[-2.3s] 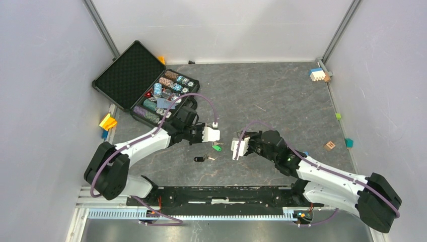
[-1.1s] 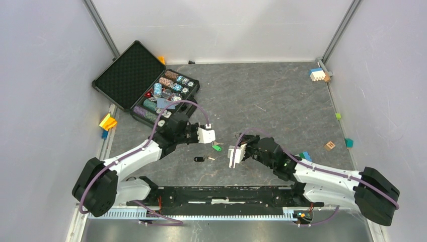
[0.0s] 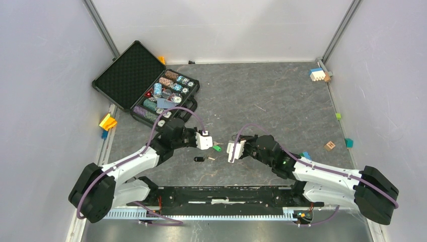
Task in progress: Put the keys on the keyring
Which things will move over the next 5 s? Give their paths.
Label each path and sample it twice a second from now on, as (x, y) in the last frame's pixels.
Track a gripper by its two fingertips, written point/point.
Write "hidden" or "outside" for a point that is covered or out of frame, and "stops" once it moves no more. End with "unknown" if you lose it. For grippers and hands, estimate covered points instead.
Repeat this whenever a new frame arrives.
robot's left gripper: (204, 132)/(204, 133) (205, 134)/(205, 135) (206, 140)/(205, 147) (211, 141)/(209, 151) (213, 139)/(215, 148) (212, 140)/(215, 147) (213, 144)/(214, 144) (203, 139)/(208, 148) (199, 156)/(203, 162) (205, 156)/(207, 160) (204, 158)/(205, 159)
robot's right gripper: (236, 135)/(236, 135) (237, 134)/(237, 134) (237, 135)/(237, 135) (240, 131)/(240, 131) (243, 128)/(243, 128) stops

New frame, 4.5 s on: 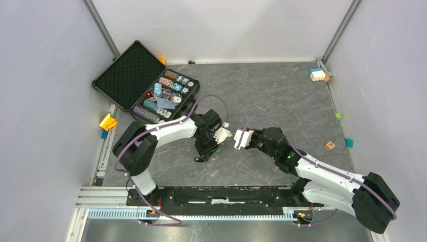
key with black tag: (202, 159) (202, 160) (202, 158) (203, 155) (212, 150) (223, 139) (226, 136) (227, 137) (228, 138) (231, 141) hidden
robot's left gripper: (205, 156)/(207, 160) (204, 158)/(205, 159) (206, 155)/(206, 155) (209, 152)/(209, 152) (215, 146)/(215, 146) (228, 136)/(228, 136) (231, 133)/(231, 133) (229, 134)/(229, 134) (230, 135)/(230, 135) stops
robot's right gripper: (244, 128)/(244, 128) (245, 128)/(245, 128) (244, 129)/(244, 129) (246, 127)/(246, 127) (241, 130)/(241, 130) (235, 134)/(235, 134) stops

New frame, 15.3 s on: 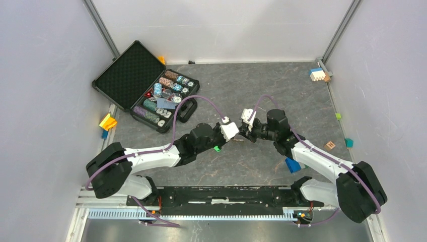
key with black tag: hidden hidden hidden (225, 133) (225, 138) (219, 149) (213, 160) stops
metal keyring: (238, 138) (236, 141) (234, 144) (233, 145) (232, 150) (232, 151) (233, 153) (233, 153) (233, 148) (234, 140) (235, 138)
robot's left gripper: (234, 130)/(234, 130) (231, 128)/(231, 128) (228, 122)/(228, 122) (226, 126)/(226, 126) (227, 136)/(227, 136) (229, 142)/(229, 145) (230, 141)/(230, 150) (233, 146)/(232, 148) (232, 143)/(232, 143) (233, 137)/(233, 137) (233, 137)/(233, 137)
robot's right gripper: (235, 131)/(235, 131) (233, 133)/(233, 133) (231, 138)/(231, 138) (233, 139)/(233, 139) (232, 144)/(232, 144) (233, 147)/(233, 147) (233, 146)/(233, 146) (233, 146)/(233, 146) (234, 148)/(233, 142) (234, 146)/(234, 138) (235, 143)/(235, 139)

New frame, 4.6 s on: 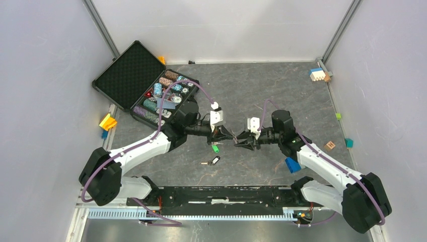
metal keyring: (234, 137) (235, 138) (235, 140) (236, 139) (232, 135) (229, 133) (229, 132) (230, 135) (230, 138) (229, 142) (230, 146)
robot's right gripper: (235, 144)/(235, 139) (235, 143)/(235, 139) (235, 143)/(235, 141) (236, 140)/(236, 140) (233, 135)/(233, 135) (231, 134)/(231, 134) (231, 134)/(231, 134) (231, 135)/(231, 135) (235, 139)/(236, 131) (234, 140)/(234, 134) (232, 143)/(232, 138)

